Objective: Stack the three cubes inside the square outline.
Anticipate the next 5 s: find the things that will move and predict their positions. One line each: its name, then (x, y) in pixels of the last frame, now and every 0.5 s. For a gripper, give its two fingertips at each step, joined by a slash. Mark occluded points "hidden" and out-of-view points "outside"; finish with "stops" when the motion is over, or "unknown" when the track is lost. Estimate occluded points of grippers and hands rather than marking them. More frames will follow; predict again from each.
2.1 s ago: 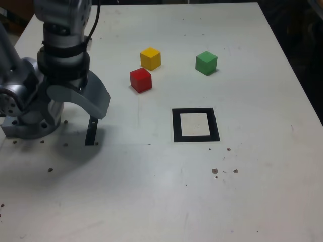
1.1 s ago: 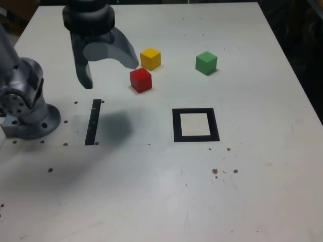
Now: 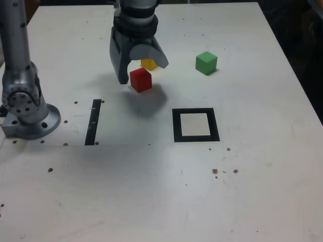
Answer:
red cube: (141, 80) (141, 80) (144, 80) (148, 80) (153, 79) (173, 92) (191, 113) (190, 114) (191, 118) (193, 119) (194, 120)
gripper: (159, 74)/(123, 77) (164, 84)/(131, 86) (151, 83)/(131, 85) (151, 85)/(141, 86) (150, 74)/(143, 75) (183, 110)/(174, 109) (190, 116)/(181, 115) (192, 119)/(182, 118) (209, 125)/(181, 120) (226, 124)/(183, 118) (182, 56)/(140, 53)

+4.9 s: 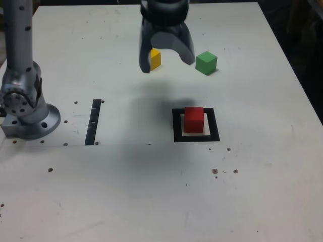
yellow cube: (150, 59) (150, 59) (150, 59) (151, 59) (151, 59) (152, 58) (155, 47) (178, 90) (187, 106) (191, 105) (192, 106)
gripper: (191, 69)/(149, 65) (159, 32)/(122, 34) (161, 49)/(134, 56) (164, 61)/(142, 65) (154, 63)/(142, 65) (153, 64)/(145, 65) (159, 56)/(148, 56) (185, 103)/(171, 101) (190, 111)/(177, 108) (194, 113)/(181, 111) (199, 114)/(182, 110)

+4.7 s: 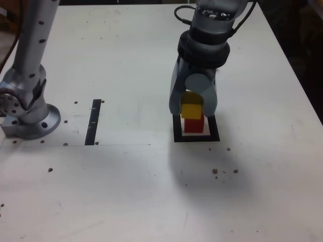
green cube: hidden hidden hidden hidden (206, 63) (206, 63) (206, 63) (206, 63) (205, 63) (205, 56) (204, 52)
gripper: (197, 113)/(182, 111) (201, 116)/(182, 112) (214, 118)/(184, 112) (222, 114)/(179, 107) (208, 83)/(167, 70) (208, 57)/(174, 40) (222, 72)/(191, 52) (216, 77)/(198, 64) (207, 67)/(201, 63) (203, 63)/(202, 62) (196, 39)/(196, 39)

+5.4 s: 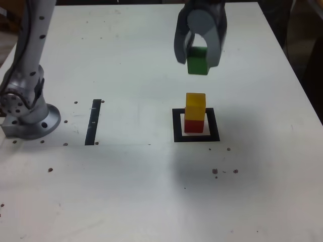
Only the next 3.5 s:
green cube: (198, 60) (193, 75) (188, 85) (192, 87) (195, 90) stops
gripper: (194, 58)/(194, 58) (181, 76)/(181, 76) (180, 84)/(180, 84) (190, 89)/(184, 88) (205, 93)/(187, 90) (231, 97)/(184, 87) (216, 64)/(165, 58) (158, 69)/(108, 64)

